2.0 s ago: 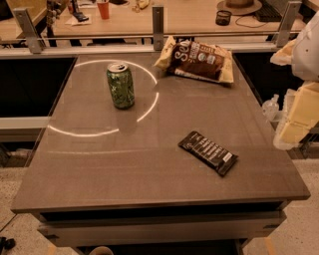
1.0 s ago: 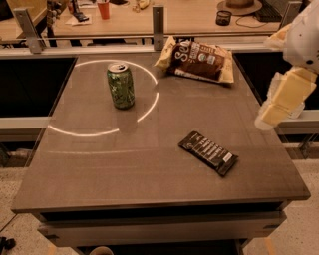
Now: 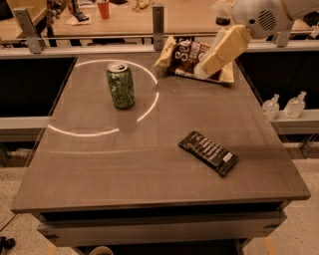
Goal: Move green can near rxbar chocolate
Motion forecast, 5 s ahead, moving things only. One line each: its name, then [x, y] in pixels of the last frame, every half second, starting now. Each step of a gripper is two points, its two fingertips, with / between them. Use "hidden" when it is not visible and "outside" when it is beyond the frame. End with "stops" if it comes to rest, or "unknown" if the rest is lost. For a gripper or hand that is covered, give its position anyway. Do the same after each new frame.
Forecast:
robot gripper with yellow fingers: [198, 74]/[214, 8] [172, 69]/[185, 18] [159, 73]/[173, 27] [150, 76]/[167, 34] [146, 76]/[165, 35] [143, 82]/[167, 40] [142, 98]/[172, 59] [138, 108]/[168, 72] [131, 110]/[158, 75] [124, 109]/[148, 75] [117, 108]/[139, 73]

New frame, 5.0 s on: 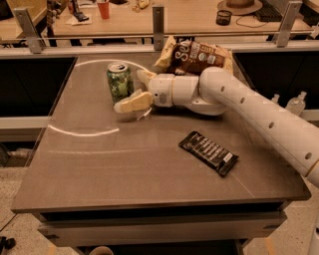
green can: [121, 86] [121, 86] [120, 83] [120, 80] [121, 78] [129, 72] [141, 68] [157, 70] [173, 76] [186, 83] [198, 93]
robot gripper with yellow fingers: [117, 108]/[139, 73] [114, 102]/[136, 68] [112, 96]/[132, 67] [110, 88]/[128, 67] [111, 83]/[129, 66] [119, 78]/[137, 62] [131, 75]/[149, 58] [146, 78]/[165, 61] [159, 83]/[181, 67] [172, 90]/[196, 74] [183, 99]/[209, 84]

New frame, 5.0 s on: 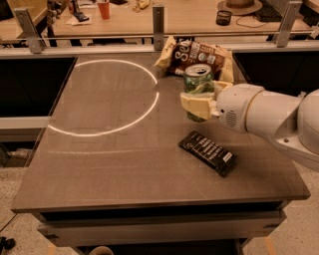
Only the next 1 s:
green can: [198, 93] [201, 99] [204, 106]
robot gripper with yellow fingers: [183, 99]/[209, 84] [186, 105]/[212, 91] [189, 111]/[216, 99]

